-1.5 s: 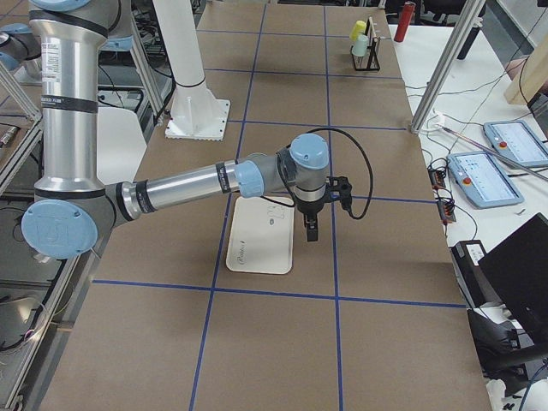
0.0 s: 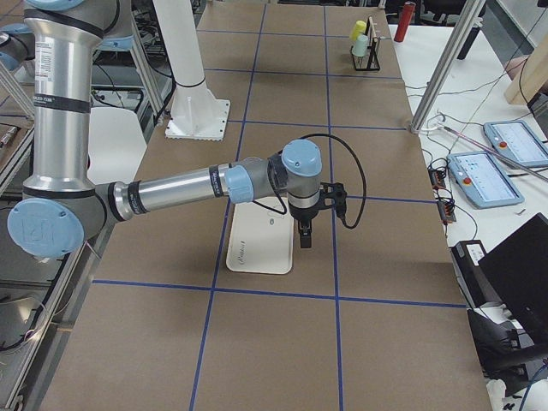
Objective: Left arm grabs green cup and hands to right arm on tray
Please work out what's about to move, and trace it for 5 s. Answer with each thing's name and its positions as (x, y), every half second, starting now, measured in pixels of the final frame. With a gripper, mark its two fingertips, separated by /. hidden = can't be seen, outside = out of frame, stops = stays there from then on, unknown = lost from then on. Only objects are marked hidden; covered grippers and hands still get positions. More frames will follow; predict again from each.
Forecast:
robot's left gripper: outside outside/(306, 3) (321, 7)/(321, 14) (336, 19)/(336, 27) (349, 29)/(350, 38) (354, 33)/(356, 42) (356, 37)/(357, 45) (357, 39)/(357, 48) stops

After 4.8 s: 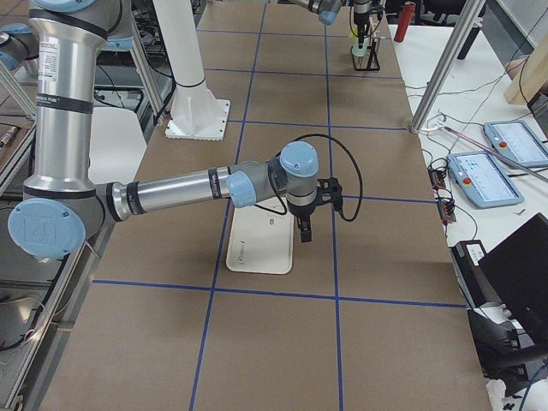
pale green cup: (360, 45) (361, 42) (362, 39) (363, 35) (350, 34) (336, 34) (313, 50) (293, 63) (296, 56) (297, 51) (298, 46)
robot's left gripper: (357, 42)/(357, 51) (358, 41)/(358, 50) (359, 42)/(359, 49) (361, 33)/(361, 39) (355, 17)/(356, 24) (336, 30)/(339, 34) (305, 59)/(312, 59) (290, 64)/(298, 58) (292, 58)/(301, 48) (293, 49)/(303, 37) (294, 47)/(305, 34)
robot's right gripper: (300, 212)/(305, 238) (300, 212)/(305, 238) (300, 212)/(305, 238) (300, 212)/(305, 238) (300, 212)/(305, 237) (300, 201)/(307, 225) (308, 175)/(312, 199) (311, 131)/(311, 157) (308, 94)/(305, 121) (303, 69)/(297, 95) (296, 60)/(289, 83)

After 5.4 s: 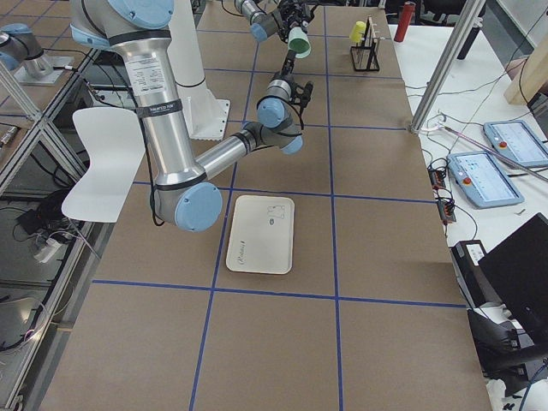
pale green cup: (299, 43) (295, 43) (292, 43) (287, 44) (285, 45) (285, 45) (284, 46) (282, 48) (281, 50) hidden hidden
robot's left gripper: (292, 47)/(304, 35) (290, 46)/(302, 34) (285, 47)/(297, 36) (279, 49)/(292, 38) (278, 49)/(291, 38) (278, 49)/(291, 39) (278, 50)/(291, 40) (275, 52)/(292, 39) (276, 49)/(294, 33) (292, 49)/(308, 32) (306, 54)/(320, 39)
robot's right gripper: (293, 55)/(287, 77) (294, 53)/(288, 75) (294, 52)/(288, 73) (292, 49)/(287, 70) (285, 49)/(281, 65) (282, 51)/(279, 62) (280, 53)/(279, 58) (279, 54)/(279, 56) (279, 57)/(278, 57) (286, 80)/(286, 81) (297, 128)/(296, 129)

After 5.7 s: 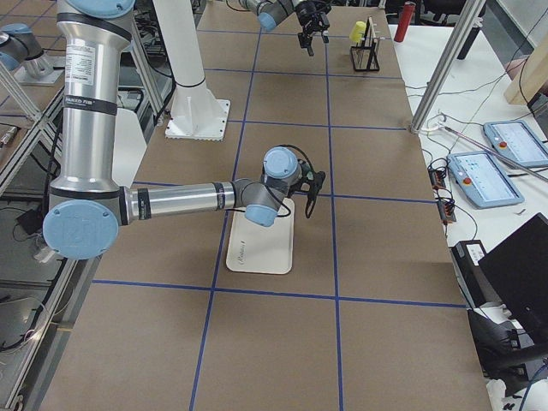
robot's left gripper: (312, 58)/(325, 45) (312, 59)/(326, 47) (312, 59)/(326, 47) (312, 59)/(326, 47) (312, 59)/(326, 47) (312, 59)/(326, 47) (312, 58)/(326, 47) (316, 59)/(328, 51) (326, 43)/(333, 42) (326, 17)/(326, 24) outside/(316, 3)
robot's right gripper: (298, 183)/(297, 184) (284, 219)/(283, 220) (272, 229)/(272, 230) (263, 232)/(263, 233) (262, 233)/(262, 235) (262, 231)/(262, 236) (267, 212)/(264, 235) (277, 203)/(275, 229) (303, 210)/(305, 236) (319, 204)/(323, 231) (319, 208)/(323, 234)

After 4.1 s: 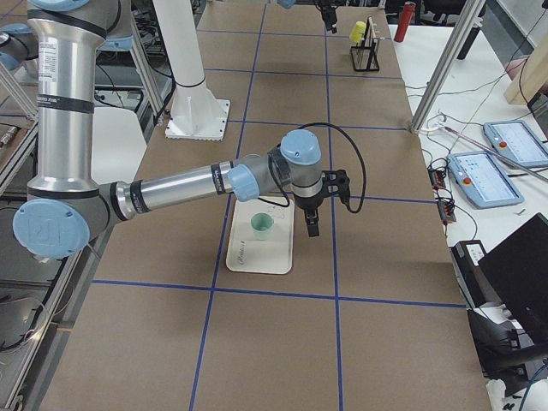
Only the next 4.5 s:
robot's left gripper: (327, 34)/(332, 36) (325, 11)/(323, 19) outside outside outside outside stops
robot's right gripper: (311, 208)/(314, 234) (320, 204)/(324, 231) (319, 210)/(323, 236) (317, 211)/(320, 238) (314, 213)/(317, 239) (313, 214)/(317, 241) (313, 216)/(316, 242) (307, 223)/(310, 249) stops

